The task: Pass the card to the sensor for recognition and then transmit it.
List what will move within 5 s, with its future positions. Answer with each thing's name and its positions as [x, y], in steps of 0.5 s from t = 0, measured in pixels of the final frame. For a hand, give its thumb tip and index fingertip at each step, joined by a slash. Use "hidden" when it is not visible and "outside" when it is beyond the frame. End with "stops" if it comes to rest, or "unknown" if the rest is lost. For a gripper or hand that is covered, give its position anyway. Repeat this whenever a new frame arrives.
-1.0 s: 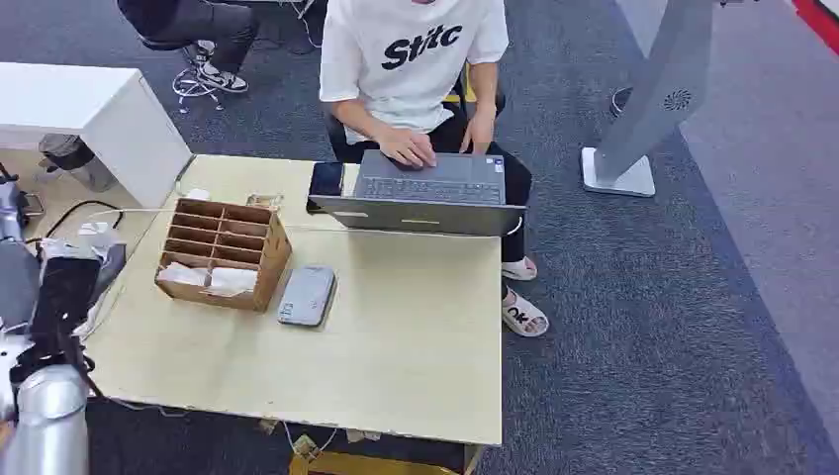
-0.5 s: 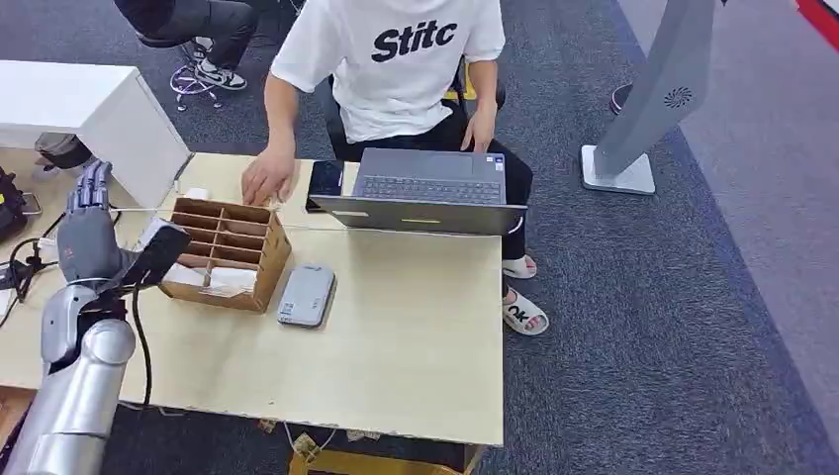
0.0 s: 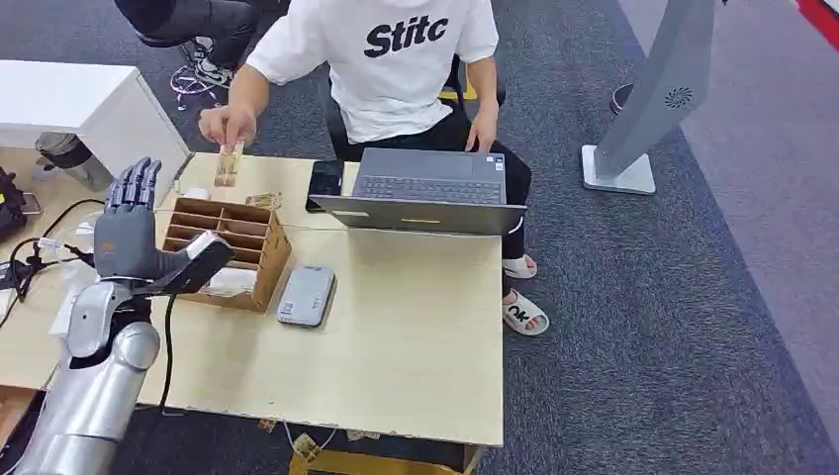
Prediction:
gold card: [228, 164] [214, 229] [211, 233] [227, 237] [275, 254] [290, 268] [293, 273] [295, 275] [296, 278] [284, 260] [233, 183]
robot hand: [184, 249]/[157, 161] [201, 247]/[181, 175] [205, 227]/[199, 216] [231, 236]/[224, 221] [273, 256]/[269, 239] [284, 269]/[282, 252] [286, 276]/[285, 259] [287, 278]/[287, 261] [287, 281]/[287, 265] [276, 264]/[275, 248] [226, 187]/[218, 170]
human hand on the left: [231, 148]/[220, 142] [223, 218]/[207, 208] [238, 212]/[225, 202] [283, 160]/[274, 160] [289, 161]/[281, 167] [290, 161]/[282, 170] [290, 161]/[281, 171] [290, 161]/[283, 168] [288, 163]/[281, 169] [283, 160]/[277, 165] [259, 135]/[258, 144]
human hand on the right: [467, 148]/[481, 156] [468, 148]/[482, 156] [468, 148]/[482, 156] [471, 148]/[484, 156] [484, 149]/[497, 157] [482, 151]/[495, 157] [474, 150]/[485, 157] [447, 150]/[458, 157] [436, 150]/[446, 157] [421, 149]/[430, 157] [409, 147]/[414, 156]

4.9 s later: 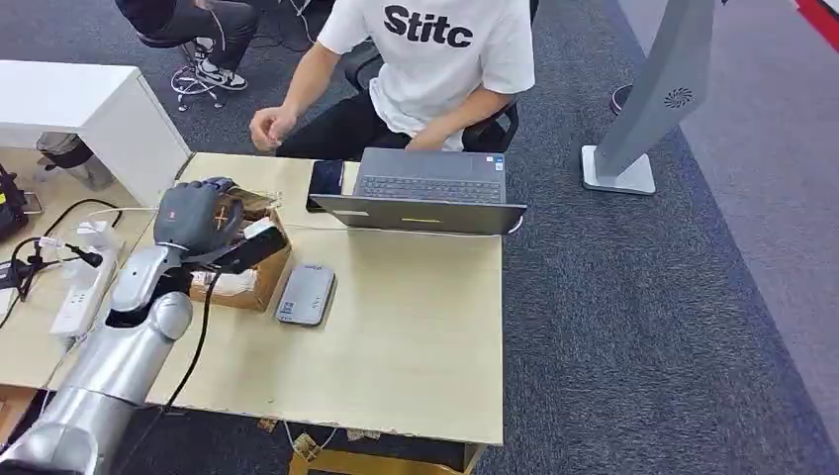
gold card: [245, 197] [185, 126] [256, 161] [258, 187] [260, 197] stops
gold card: hidden hidden hidden hidden hidden hidden hidden hidden hidden [211, 300] [206, 274]
wooden slotted organizer: [223, 253] [223, 253] [223, 253] [223, 253] [223, 253] [223, 253] [223, 253] [220, 260] [216, 268] stops
robot hand: [237, 201]/[231, 184] [180, 133]/[165, 113] [184, 177]/[143, 81] [185, 268]/[183, 181] [188, 309]/[200, 226] [192, 316]/[200, 235] [196, 323]/[201, 244] [201, 315]/[205, 261] [206, 303]/[210, 279] [200, 298]/[204, 287] [192, 270]/[191, 257]
human hand on the left: [273, 138]/[274, 146] [202, 125]/[194, 136] [256, 152]/[244, 156] [291, 139]/[278, 137] [297, 138]/[284, 136] [284, 146]/[273, 147] [270, 153]/[262, 158] [249, 183]/[236, 190] [227, 219]/[206, 227] [202, 189]/[188, 190] [205, 176]/[198, 181]
human hand on the right: [408, 147]/[413, 156] [413, 146]/[418, 155] [412, 146]/[418, 155] [364, 152]/[369, 161] [348, 151]/[351, 162] [353, 144]/[354, 158] [358, 137]/[356, 154] [362, 139]/[360, 155] [364, 143]/[364, 156] [361, 143]/[360, 156] [356, 144]/[355, 158]
background person's hand: [210, 7]/[204, 9] [212, 43]/[210, 54] stops

